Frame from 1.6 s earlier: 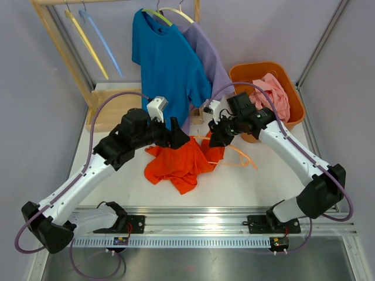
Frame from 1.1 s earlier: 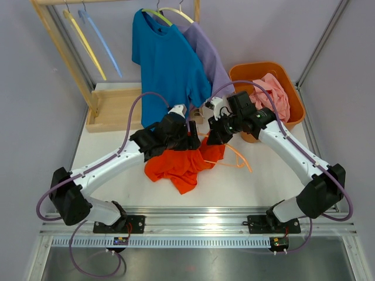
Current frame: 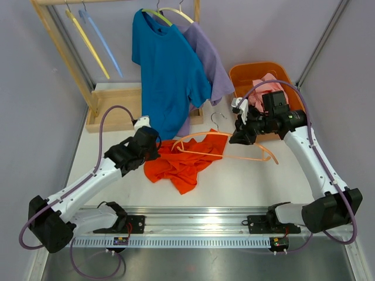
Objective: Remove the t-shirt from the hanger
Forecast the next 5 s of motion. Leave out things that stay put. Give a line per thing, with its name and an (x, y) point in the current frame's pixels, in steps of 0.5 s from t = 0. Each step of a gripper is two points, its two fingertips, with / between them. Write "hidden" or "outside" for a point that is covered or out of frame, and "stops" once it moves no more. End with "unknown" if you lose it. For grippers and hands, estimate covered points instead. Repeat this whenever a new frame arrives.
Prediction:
orange hanger: (225, 145) (223, 149) (220, 153) (210, 160) (210, 160) (209, 157) (209, 157) (207, 157) (197, 157) (169, 128) (139, 97)
robot's left gripper: (155, 151)/(155, 151) (146, 148)/(165, 148) (158, 146)/(172, 161) (179, 156)/(183, 172) (173, 160)/(177, 173) (172, 161)/(175, 170) (177, 167)/(177, 168) (177, 169)/(178, 171) (172, 170)/(173, 171) (139, 157)/(140, 158) (105, 120)/(107, 120)
robot's right gripper: (230, 141)/(230, 139) (230, 135)/(231, 133) (226, 146)/(226, 145) (219, 152)/(219, 150) (220, 152)/(219, 151) (219, 150)/(219, 148) (219, 150)/(218, 148) (218, 151)/(216, 144) (217, 142)/(215, 129) (227, 115)/(230, 103) (229, 113)/(232, 102)

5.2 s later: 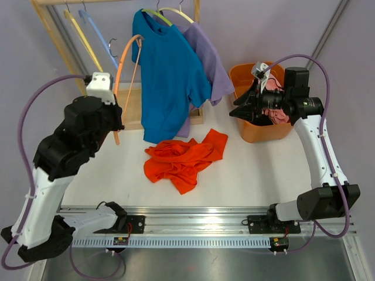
orange hanger: (125, 82) (113, 44) (117, 38) (111, 36) (110, 36) (110, 36) (109, 35) (117, 38) stops
robot's left gripper: (118, 108)/(120, 109) (119, 78)/(122, 78) (124, 63)/(126, 62) (118, 58)/(120, 58) (114, 53)/(116, 52) (116, 53)/(118, 53) (118, 60)/(127, 56) (112, 58)/(132, 46) (115, 58)/(138, 48) (112, 104)/(136, 106) (108, 137)/(129, 136)
robot's right gripper: (230, 113)/(234, 103) (232, 113)/(236, 104) (234, 111)/(239, 102) (235, 111)/(240, 102) (234, 114)/(239, 106) (237, 114)/(242, 106) (237, 116)/(242, 108) (237, 117)/(242, 109) (233, 139)/(234, 123) (207, 177)/(204, 158) (187, 176)/(189, 159)

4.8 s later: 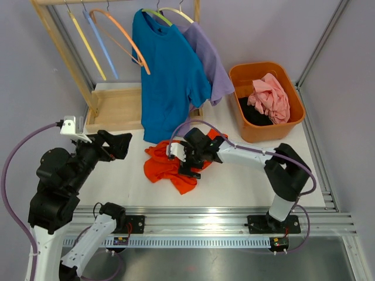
orange t-shirt: (184, 161) (183, 166) (200, 169) (242, 101) (265, 59) (258, 93) (255, 103) (256, 103) stops
robot's left gripper: (109, 133)/(131, 133) (110, 138)/(131, 137) (116, 141)/(136, 138) (126, 137)/(145, 135) (126, 140)/(145, 138) (126, 143)/(145, 141) (128, 143)/(147, 141) (129, 142)/(147, 140) (130, 141)/(148, 138) (128, 142)/(146, 139) (129, 144)/(146, 140)
robot's right gripper: (189, 176)/(190, 157) (187, 172)/(187, 169) (208, 161)/(208, 161) (245, 101)/(245, 101) (276, 46)/(276, 46) (266, 98)/(266, 98) (257, 109)/(260, 108) (261, 97)/(274, 92) (209, 89)/(214, 73) (179, 57)/(189, 50) (178, 55)/(189, 47)

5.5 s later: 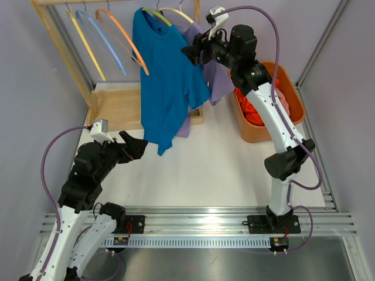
blue t-shirt: (168, 77) (167, 75) (166, 72) (168, 73) (174, 87) (185, 111) (193, 129) (200, 147) (192, 149) (183, 150) (173, 151)
green hanger: (164, 28) (163, 25) (162, 22) (163, 24) (170, 46) (181, 86) (185, 112) (188, 137) (182, 136) (175, 131) (168, 125)
robot's left gripper: (129, 144)/(147, 140) (129, 144)/(147, 140) (130, 144)/(147, 140) (129, 144)/(146, 140) (127, 144)/(145, 142) (132, 141)/(150, 147) (145, 130)/(161, 145) (162, 131)/(171, 148) (169, 140)/(170, 143) (165, 144)/(166, 145) (151, 142)/(152, 142)
robot's right gripper: (182, 50)/(193, 42) (184, 51)/(186, 50) (185, 44)/(186, 43) (185, 45)/(186, 44) (195, 51)/(196, 50) (217, 96)/(218, 95) (227, 140)/(227, 139) (224, 140)/(224, 139) (222, 138)/(221, 136) (215, 126)/(218, 114) (189, 132)/(194, 119)

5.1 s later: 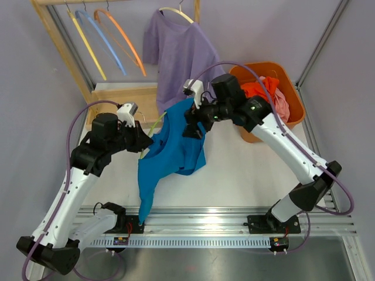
blue t-shirt: (172, 151) (173, 159) (173, 161) (171, 168) (173, 169) (175, 165) (176, 161) (180, 162) (189, 163) (197, 155) (196, 155)
green hanger: (167, 125) (171, 126) (172, 131) (174, 142) (180, 142) (184, 140) (185, 139) (192, 143) (198, 145) (200, 133) (199, 132)
robot's left gripper: (152, 141)/(153, 141) (157, 144)/(158, 144) (155, 145)/(156, 145) (154, 163)/(155, 163) (158, 155)/(159, 155) (168, 150)/(169, 151) (162, 141)/(163, 142) (165, 143)/(165, 144) (151, 126)/(170, 138) (163, 142)/(182, 139) (161, 136)/(179, 130)
robot's right gripper: (183, 134)/(190, 121) (171, 126)/(178, 120) (185, 106)/(185, 106) (218, 76)/(218, 76) (191, 141)/(188, 123) (176, 135)/(167, 117) (179, 145)/(172, 130) (174, 141)/(174, 140) (191, 138)/(191, 138) (196, 126)/(196, 125) (194, 126)/(195, 125)

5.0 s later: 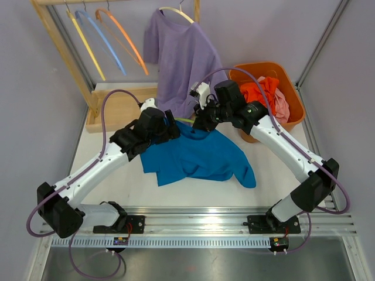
blue t-shirt: (196, 155) (196, 155) (198, 156) (200, 156) (204, 156) (211, 157) (208, 159) (208, 157) (206, 157) (200, 157) (197, 156)
green hanger: (199, 132) (199, 132) (199, 138) (199, 133) (203, 130) (208, 132) (206, 149) (203, 148) (198, 146) (182, 152) (182, 148)
robot's left gripper: (161, 136)/(179, 130) (163, 128)/(170, 125) (151, 128)/(151, 128) (146, 136)/(146, 136) (142, 140)/(151, 136) (134, 132)/(152, 138) (176, 127)/(184, 146) (188, 140)/(192, 151) (188, 146)/(188, 148) (173, 152)/(174, 152) (175, 150)/(176, 150)
robot's right gripper: (194, 126)/(195, 125) (195, 127)/(195, 126) (201, 133)/(202, 132) (210, 129)/(210, 128) (212, 124)/(212, 123) (214, 123)/(215, 122) (206, 141)/(206, 140) (204, 141)/(203, 139) (202, 142)/(200, 135) (202, 127)/(209, 114) (195, 141)/(209, 131)

